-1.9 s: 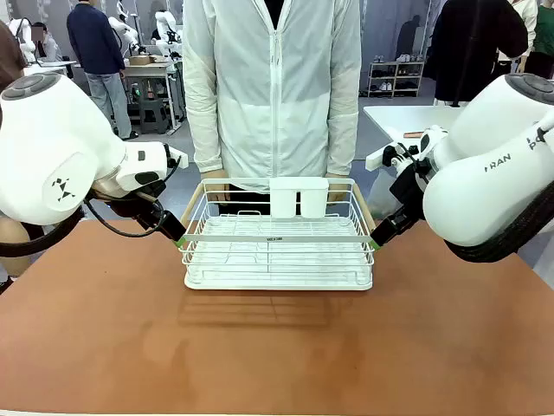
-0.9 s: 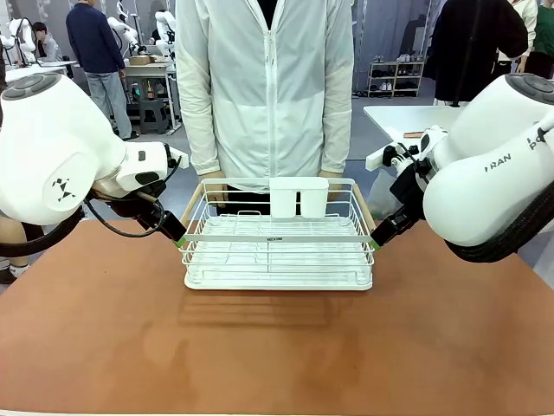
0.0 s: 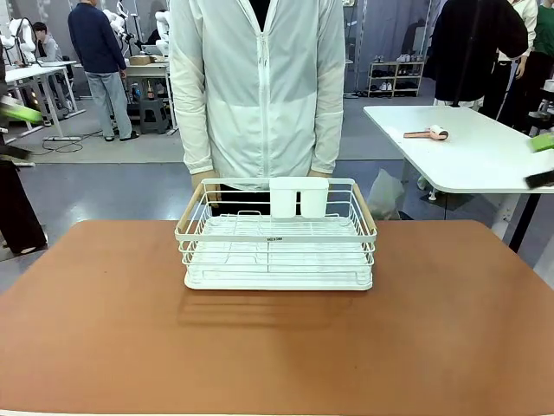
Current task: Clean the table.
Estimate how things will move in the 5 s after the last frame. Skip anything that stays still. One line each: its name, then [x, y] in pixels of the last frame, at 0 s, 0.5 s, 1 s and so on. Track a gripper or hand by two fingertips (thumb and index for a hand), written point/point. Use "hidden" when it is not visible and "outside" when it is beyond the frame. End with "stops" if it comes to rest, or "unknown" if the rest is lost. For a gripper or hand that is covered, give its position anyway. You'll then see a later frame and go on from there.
pink lint roller: [428, 133] [428, 133] [428, 133] [429, 132] [432, 129] [434, 125] [391, 126] [325, 119] [333, 120] [406, 140] [466, 155]
hand on the left: [219, 199]/[216, 208] [221, 198]/[217, 206] [223, 199]/[219, 207] [239, 198]/[234, 206] [273, 194]/[268, 204] [307, 190]/[302, 201] [318, 165]/[313, 175] [312, 120]/[310, 136] [306, 114]/[307, 129] [267, 152]/[267, 163] [235, 192]/[231, 201]
hand on the right: [308, 195]/[312, 204] [313, 195]/[316, 204] [314, 191]/[317, 201] [333, 177]/[335, 186] [374, 154]/[374, 163] [416, 131]/[412, 139] [396, 120]/[399, 127] [333, 104]/[331, 115] [337, 110]/[330, 123] [409, 130]/[411, 140] [469, 144]/[481, 149]
robot's left gripper: [25, 122]/[24, 159] outside outside stops
robot's right gripper: [533, 183]/[540, 145] outside outside stops

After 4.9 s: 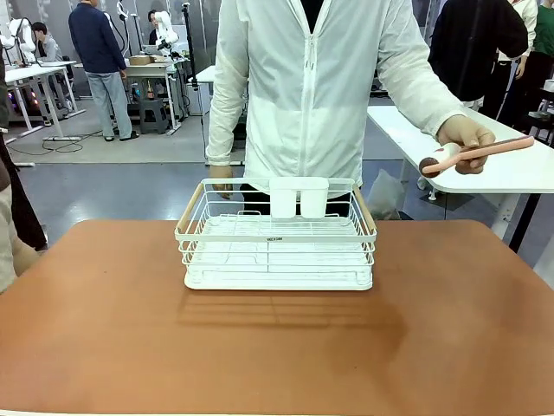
pink lint roller: [467, 156] [461, 150] [455, 146] [452, 141] stops
hand on the left: [231, 190]/[228, 198] [249, 199]/[245, 209] [224, 198]/[220, 207] [226, 200]/[222, 211] [223, 200]/[220, 211] [223, 200]/[220, 211] [223, 200]/[220, 211] [223, 200]/[220, 211] [223, 201]/[220, 211] [224, 204]/[219, 213] [220, 204]/[214, 213]
hand on the right: [471, 146]/[483, 150] [462, 140]/[474, 145] [457, 136]/[468, 141] [454, 131]/[467, 137] [454, 131]/[467, 137] [455, 130]/[467, 136] [455, 130]/[468, 136] [455, 130]/[468, 138] [433, 143]/[443, 154] [378, 176]/[385, 186] [345, 196]/[350, 207]
robot's right gripper: outside outside outside [549, 145]/[530, 88] [509, 158]/[488, 108] [492, 156]/[475, 107] [476, 152]/[466, 117] [473, 143]/[468, 125] stops

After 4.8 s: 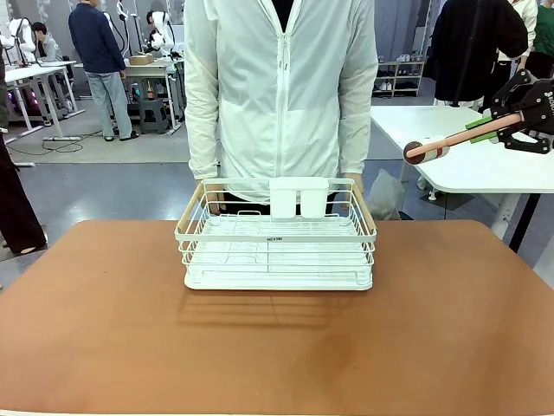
white wire dish rack: [276, 235] [276, 235] [277, 233] [279, 222] [279, 204] [272, 158] [277, 157] [252, 140] [254, 136] [267, 137] [271, 138]
pink lint roller: [454, 140] [454, 140] [454, 140] [454, 140] [454, 140] [454, 140] [454, 140] [428, 163] [376, 204] [366, 212] [352, 228]
hand on the left: [224, 206]/[218, 214] [213, 200]/[207, 212] [206, 193]/[199, 209] [214, 187]/[201, 200] [220, 177]/[203, 187] [220, 148]/[204, 160] [222, 141]/[208, 157] [203, 131]/[190, 144] [207, 129]/[193, 142] [218, 131]/[203, 143] [223, 130]/[208, 143]
hand on the right: [345, 196]/[350, 206] [344, 195]/[349, 209] [344, 194]/[351, 209] [348, 188]/[360, 200] [350, 177]/[366, 187] [347, 149]/[362, 163] [334, 146]/[350, 159] [305, 140]/[316, 150] [306, 135]/[317, 146] [319, 135]/[330, 146] [324, 135]/[335, 145]
robot's right gripper: [471, 140]/[468, 129] [471, 140]/[468, 129] [472, 140]/[468, 129] [472, 140]/[468, 129] [472, 140]/[468, 129] [472, 140]/[468, 129] [472, 140]/[469, 129] [446, 156]/[440, 148] [387, 200]/[381, 194] [383, 203]/[377, 197] [369, 220]/[363, 214]

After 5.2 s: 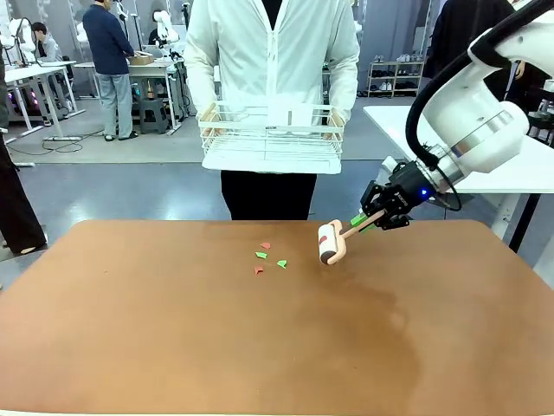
pink lint roller: [343, 238] [336, 243] [329, 248] [277, 254] [240, 243] [233, 223] [275, 217] [329, 216] [372, 215] [368, 216] [359, 219]
green paper scrap: [261, 255] [261, 255] [261, 255] [243, 249] hidden hidden hidden hidden hidden hidden hidden
robot's right gripper: [360, 230]/[354, 224] [359, 237]/[353, 232] [352, 244]/[347, 238] [302, 246]/[296, 241] [222, 250]/[216, 245] [241, 224]/[235, 219] [347, 176]/[340, 171] [404, 195]/[396, 192] [383, 201]/[375, 199] [383, 200]/[375, 198] [372, 207]/[364, 205]

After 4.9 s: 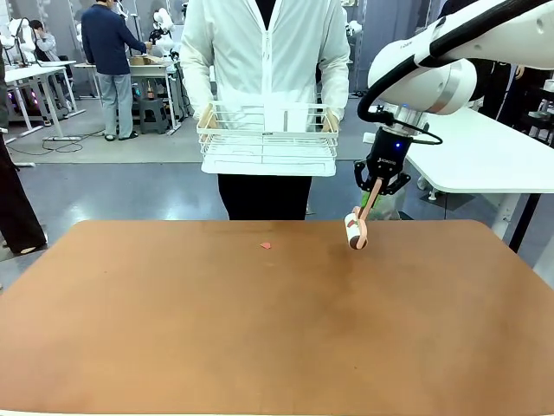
white wire dish rack: [268, 140] [270, 140] [271, 141] [273, 142] [274, 142] [276, 143] [277, 144] [279, 144] [282, 145] [287, 145] [291, 147]
pink lint roller: [360, 221] [354, 212] [348, 203] [342, 195] [336, 186] [330, 177] [324, 168] [317, 160] [346, 163] [397, 175] [416, 181]
red paper scrap: [266, 245] [271, 234] [277, 223] [283, 212] [288, 201] [294, 190] [299, 179] [305, 167] [338, 170] [389, 183] [407, 189]
hand on the left: [219, 129]/[205, 145] [221, 130]/[207, 145] [222, 131]/[209, 146] [224, 132]/[210, 146] [225, 132]/[212, 147] [227, 133]/[214, 147] [228, 134]/[216, 148] [230, 135]/[217, 148] [233, 135]/[221, 148] [238, 135]/[225, 148] [241, 135]/[228, 148]
hand on the right: [322, 133]/[332, 146] [324, 134]/[333, 147] [326, 135]/[335, 147] [327, 135]/[336, 148] [329, 136]/[338, 148] [331, 136]/[340, 149] [333, 137]/[341, 149] [334, 138]/[343, 150] [337, 138]/[346, 150] [340, 139]/[351, 151] [343, 141]/[354, 153]
robot's right gripper: [376, 204]/[368, 203] [358, 218]/[350, 216] [338, 222]/[331, 219] [303, 225]/[296, 222] [288, 226]/[281, 222] [288, 226]/[281, 222] [285, 225]/[278, 222] [293, 182]/[285, 180] [361, 137]/[351, 137] [413, 154]/[403, 155] [431, 167]/[421, 168]

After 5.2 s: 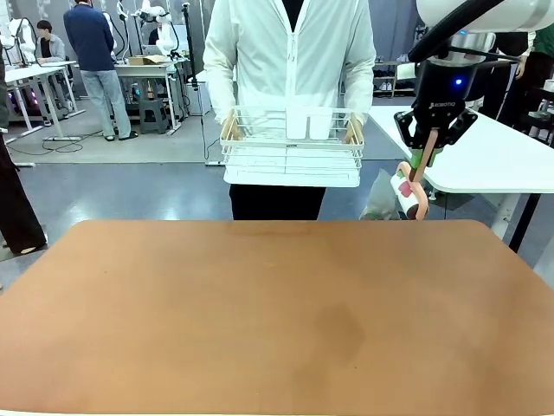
white wire dish rack: [292, 147] [285, 151] [278, 155] [271, 161] [264, 167] [260, 185] [259, 193] [262, 194] [264, 212] [265, 231] [265, 237]
hand on the left: [241, 136]/[229, 149] [236, 140]/[223, 153] [229, 145]/[215, 157] [219, 151]/[205, 163] [209, 157]/[196, 169] [198, 172]/[183, 183] [193, 179]/[177, 190] [195, 180]/[180, 190] [193, 189]/[179, 202] [196, 199]/[185, 212] [213, 200]/[207, 210]
hand on the right: [345, 141]/[356, 153] [341, 145]/[351, 157] [336, 149]/[346, 161] [331, 154]/[341, 166] [326, 160]/[338, 171] [327, 173]/[340, 184] [331, 179]/[345, 190] [334, 181]/[348, 192] [340, 191]/[352, 203] [346, 199]/[357, 212] [350, 198]/[357, 208]

